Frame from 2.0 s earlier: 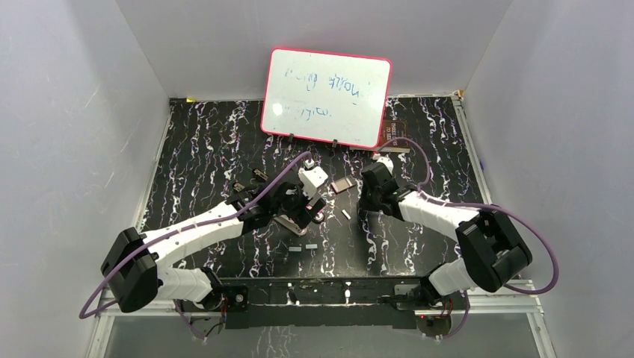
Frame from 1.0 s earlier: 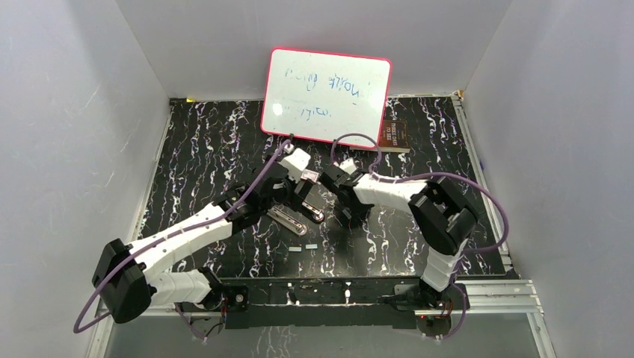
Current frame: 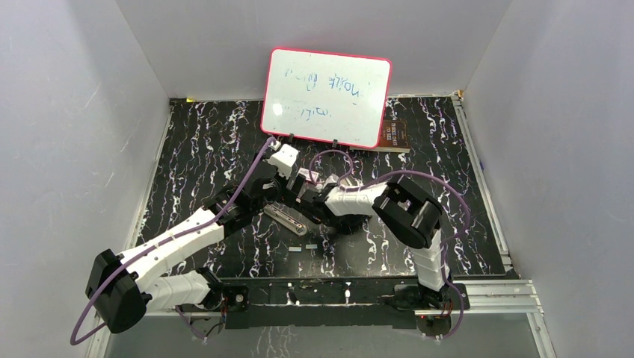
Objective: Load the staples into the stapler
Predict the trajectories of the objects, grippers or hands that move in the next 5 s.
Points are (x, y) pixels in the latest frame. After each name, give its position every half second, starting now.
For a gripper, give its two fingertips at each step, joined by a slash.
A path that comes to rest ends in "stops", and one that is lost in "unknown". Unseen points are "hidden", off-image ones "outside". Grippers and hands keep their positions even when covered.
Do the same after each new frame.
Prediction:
robot's right gripper: (369, 213)/(371, 211) (366, 216)/(369, 212) (358, 217)/(363, 212) (354, 216)/(361, 211) (361, 211)/(370, 208) (356, 207)/(366, 207) (352, 213)/(361, 213) (362, 210)/(366, 210) (365, 208)/(366, 208) (366, 202)/(369, 202) (364, 201)/(374, 202)

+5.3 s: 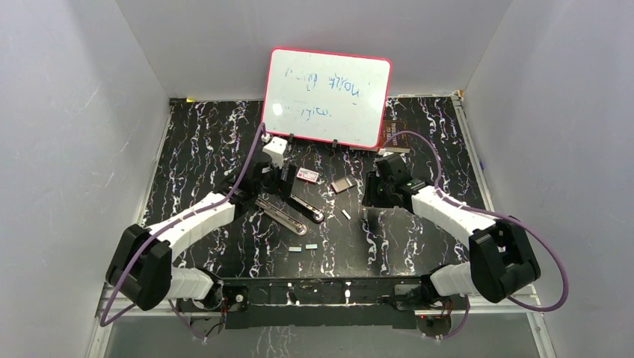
robot's left gripper: (267, 172)/(292, 182) (267, 168)/(292, 176) (268, 169)/(292, 177) (268, 169)/(292, 178) (268, 170)/(292, 178) (267, 170)/(292, 178) (264, 164)/(290, 172) (256, 160)/(283, 167) stops
robot's right gripper: (363, 202)/(373, 203) (364, 208)/(371, 208) (365, 210)/(369, 210) (365, 211)/(366, 211) (366, 205)/(366, 205) (367, 202)/(367, 202) (357, 209)/(357, 209) (362, 213)/(365, 211) stops

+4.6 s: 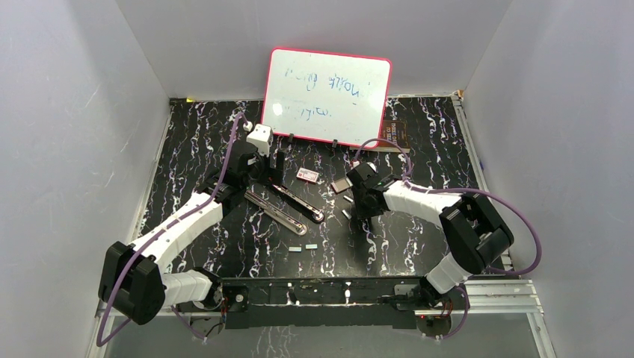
robot's left gripper: (256, 161)/(283, 168) (257, 162)/(284, 168) (275, 157)/(298, 158) (306, 160)/(323, 158) (323, 168)/(338, 167) (332, 169)/(338, 168) (336, 170)/(338, 170) (337, 171)/(338, 170) (335, 168)/(336, 168) (336, 159)/(336, 160) (346, 162)/(346, 164)
robot's right gripper: (362, 216)/(369, 215) (366, 215)/(368, 214) (359, 194)/(361, 193) (345, 185)/(347, 184) (335, 185)/(337, 184) (335, 180)/(337, 179) (335, 178)/(337, 177) (331, 180)/(342, 174) (347, 161)/(360, 156) (344, 169)/(345, 159) (346, 178)/(344, 167)

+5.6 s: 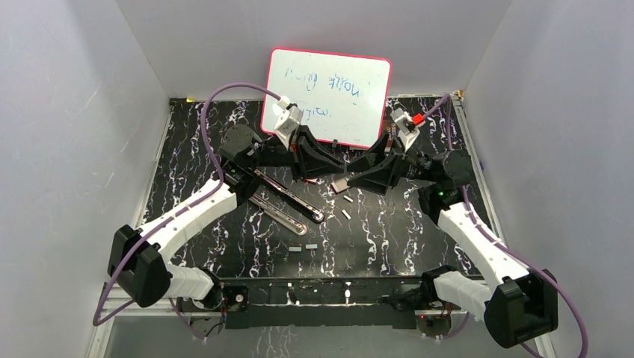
silver staple strip: (346, 167) (345, 171) (340, 178) (335, 185) (333, 189) (332, 190) (332, 190) (331, 190) (329, 186) (326, 191) (325, 224)
robot's left gripper: (346, 166)/(345, 168) (344, 167)/(343, 170) (340, 176)/(338, 180) (336, 184)/(334, 187) (334, 189)/(333, 192) (334, 190)/(332, 193) (334, 190)/(332, 194) (338, 181)/(328, 201) (333, 149)/(325, 197) (312, 132)/(322, 176) (304, 129)/(318, 170)
robot's right gripper: (347, 180)/(344, 167) (350, 184)/(345, 168) (347, 185)/(341, 163) (340, 193)/(330, 172) (335, 196)/(327, 181) (333, 194)/(328, 187) (332, 194)/(330, 190) (331, 192)/(329, 189) (329, 186)/(328, 183) (327, 184)/(328, 181) (327, 215)/(328, 213)

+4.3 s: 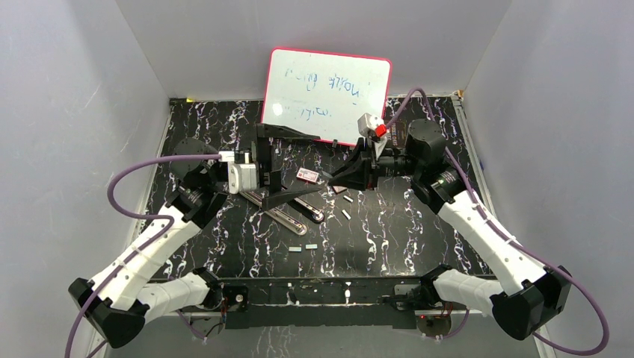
silver staple strip: (326, 179) (325, 213) (324, 231) (324, 236) stops
robot's left gripper: (320, 137)/(322, 187) (308, 130)/(321, 171) (301, 129)/(316, 169) (298, 129)/(314, 169) (298, 130)/(314, 170) (298, 130)/(314, 170) (299, 131)/(314, 171) (296, 130)/(313, 169) (280, 125)/(306, 151) (266, 134)/(292, 142) (264, 141)/(290, 146)
robot's right gripper: (328, 180)/(328, 177) (323, 201)/(324, 198) (327, 221)/(329, 219) (328, 236)/(329, 233) (327, 240)/(328, 238) (328, 239)/(329, 236) (328, 240)/(330, 236) (326, 236)/(332, 226) (343, 204)/(354, 199) (354, 192)/(367, 189) (361, 193)/(377, 193)

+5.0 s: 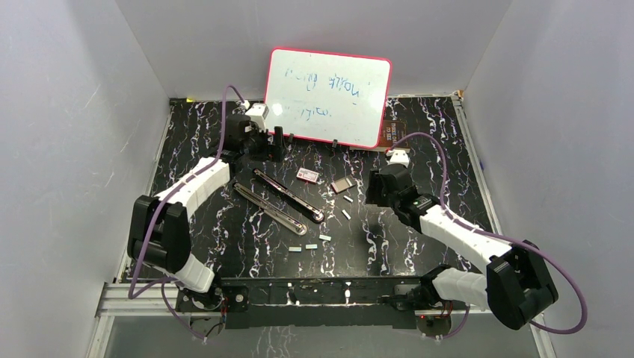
silver staple strip: (346, 214) (346, 214) (346, 214) hidden hidden hidden hidden hidden hidden (325, 185) (324, 185)
robot's left gripper: (262, 148)/(287, 151) (258, 149)/(283, 150) (258, 149)/(283, 150) (259, 149)/(284, 151) (259, 149)/(284, 151) (259, 149)/(284, 151) (263, 147)/(286, 149) (269, 132)/(289, 136) (284, 136)/(297, 145) (311, 163)/(314, 190) (325, 165)/(324, 188)
robot's right gripper: (367, 192)/(383, 193) (366, 197)/(382, 197) (351, 201)/(365, 198) (342, 213)/(354, 207) (342, 217)/(351, 212) (346, 217)/(350, 214) (346, 215)/(348, 214) (339, 189)/(341, 188) (327, 181)/(329, 180) (327, 185)/(327, 182) (325, 186)/(326, 184)

